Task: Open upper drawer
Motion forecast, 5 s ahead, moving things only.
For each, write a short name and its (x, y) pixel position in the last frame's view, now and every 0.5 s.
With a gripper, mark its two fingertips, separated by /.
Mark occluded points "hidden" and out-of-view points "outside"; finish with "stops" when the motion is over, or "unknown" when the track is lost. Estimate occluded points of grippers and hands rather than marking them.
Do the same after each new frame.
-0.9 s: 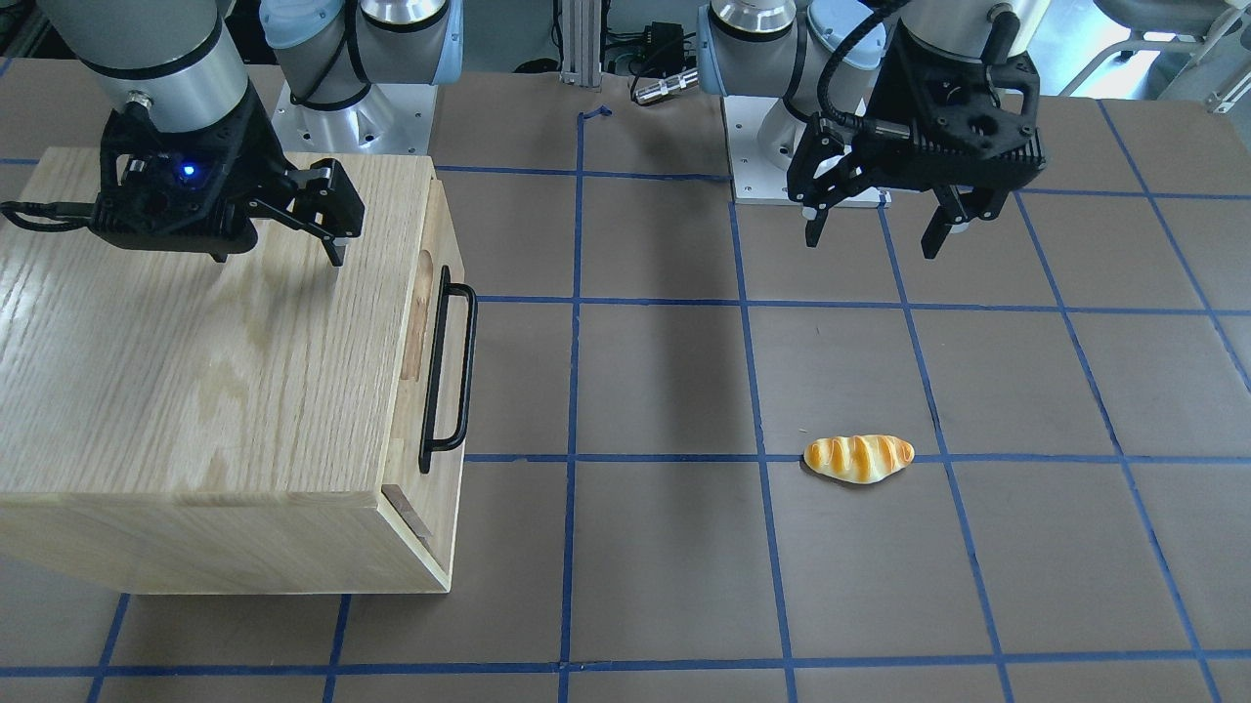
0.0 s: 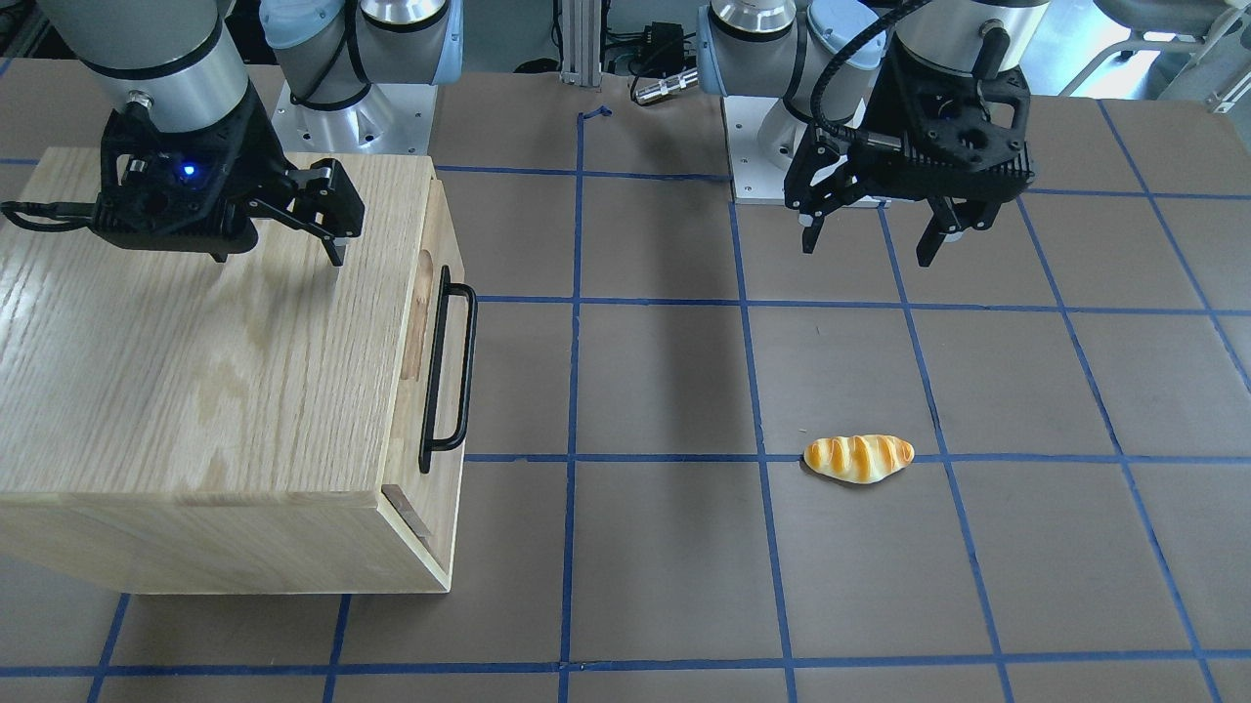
wooden upper drawer with black handle: (270, 365) (270, 365) (270, 365) (270, 365) (270, 365) (270, 365) (270, 365) (270, 365) (289, 365) (308, 365) (332, 365)
robot's left gripper: (915, 260)/(811, 248) (913, 267)/(810, 256) (883, 284)/(785, 277) (744, 353)/(656, 343) (603, 381)/(515, 373) (550, 380)/(465, 373) (526, 374)/(441, 364) (527, 380)/(443, 370) (546, 390)/(463, 382) (572, 390)/(487, 380) (610, 390)/(529, 380)

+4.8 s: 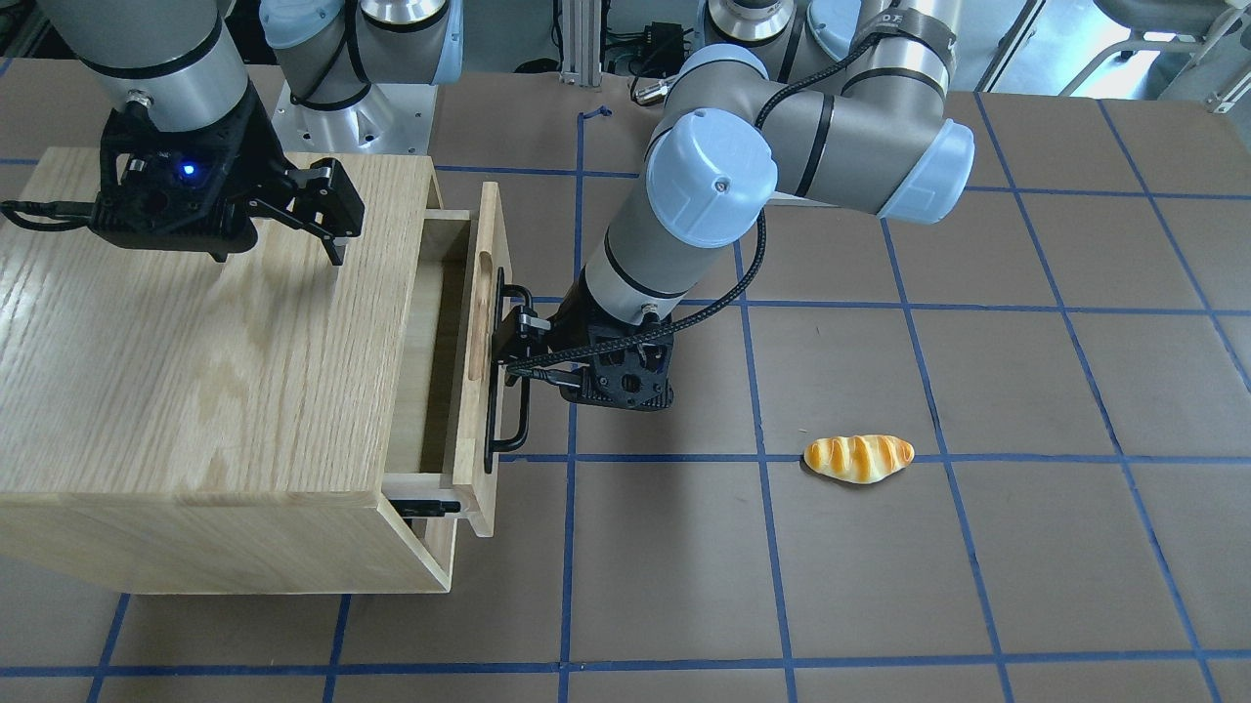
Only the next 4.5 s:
wooden upper drawer with black handle: (321, 365) (355, 365) (390, 365) (428, 365) (464, 365) (473, 365) stops
robot's left gripper: (596, 389)/(514, 379) (635, 394)/(553, 385) (655, 397)/(574, 388) (708, 395)/(628, 385) (742, 391)/(664, 382) (765, 384)/(687, 375) (867, 290)/(775, 283) (930, 211)/(827, 207) (950, 241)/(842, 236) (947, 256)/(841, 251)

